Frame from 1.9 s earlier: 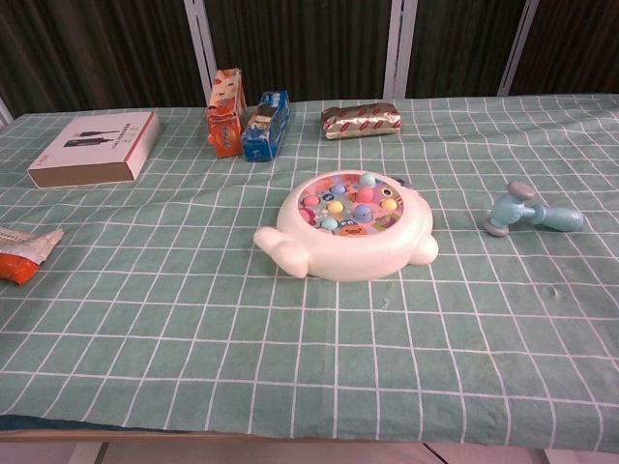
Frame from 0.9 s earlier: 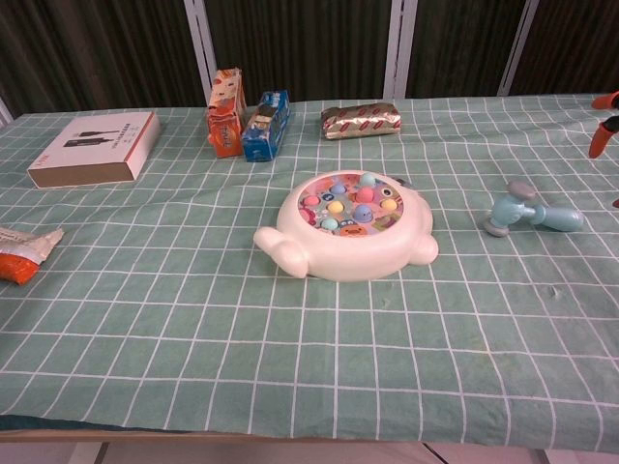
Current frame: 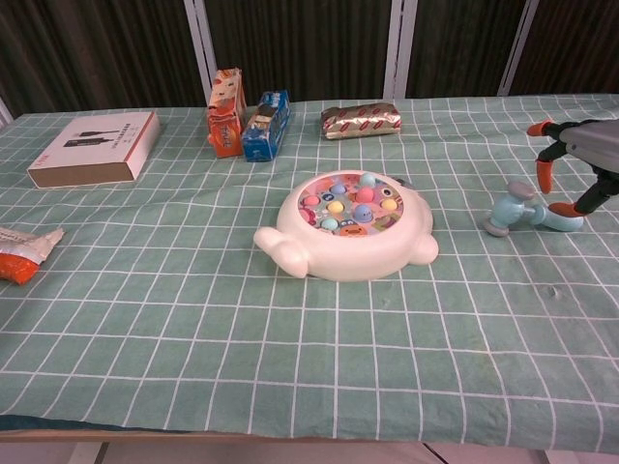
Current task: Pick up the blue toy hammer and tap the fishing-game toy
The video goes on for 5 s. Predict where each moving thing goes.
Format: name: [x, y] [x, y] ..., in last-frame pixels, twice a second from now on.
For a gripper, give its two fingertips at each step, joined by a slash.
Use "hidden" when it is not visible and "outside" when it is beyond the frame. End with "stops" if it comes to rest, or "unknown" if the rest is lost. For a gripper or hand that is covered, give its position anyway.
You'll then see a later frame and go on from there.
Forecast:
right gripper: [549, 207]/[545, 192] [541, 212]/[537, 197] [535, 217]/[532, 202] [532, 218]/[529, 205] [530, 219]/[529, 206] [532, 219]/[532, 206] [534, 218]/[535, 207] stops

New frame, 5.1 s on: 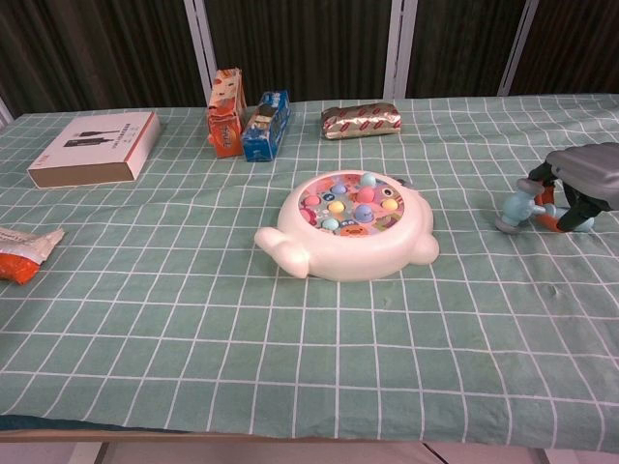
blue toy hammer: [543, 209] [543, 206] [516, 158] [425, 142] [395, 143] [379, 154] [375, 160] [370, 146] [373, 149] [375, 156] [385, 130]
right gripper: [536, 216]/[540, 205] [537, 214]/[541, 203] [514, 166]/[517, 154] [433, 147]/[429, 131] [406, 146]/[400, 131] [391, 158]/[386, 143] [388, 162]/[382, 148] [384, 148]/[378, 134] [387, 150]/[381, 137] [389, 159]/[383, 144] [398, 133]/[393, 119]

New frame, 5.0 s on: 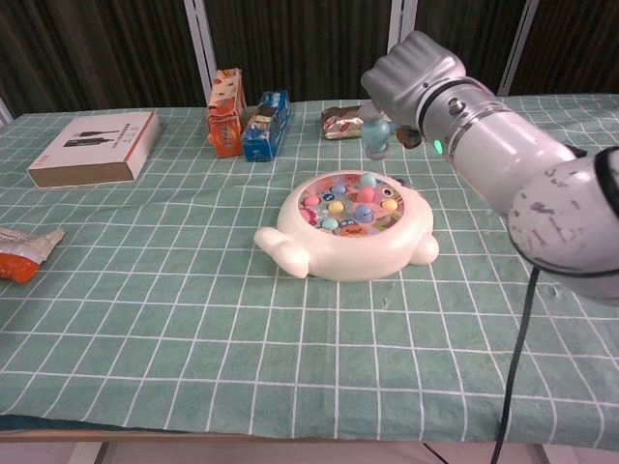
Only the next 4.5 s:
blue toy hammer: [385, 130] [467, 143] [521, 196] [517, 206] [520, 208] [525, 208] [531, 209] [538, 208] stops
right gripper: [398, 133]/[393, 119] [474, 152]/[473, 137] [525, 204]/[526, 190] [520, 214]/[522, 200] [521, 218]/[524, 203] [527, 218]/[530, 203] [532, 220]/[536, 203] [539, 226]/[547, 200] [545, 230]/[548, 198] outside

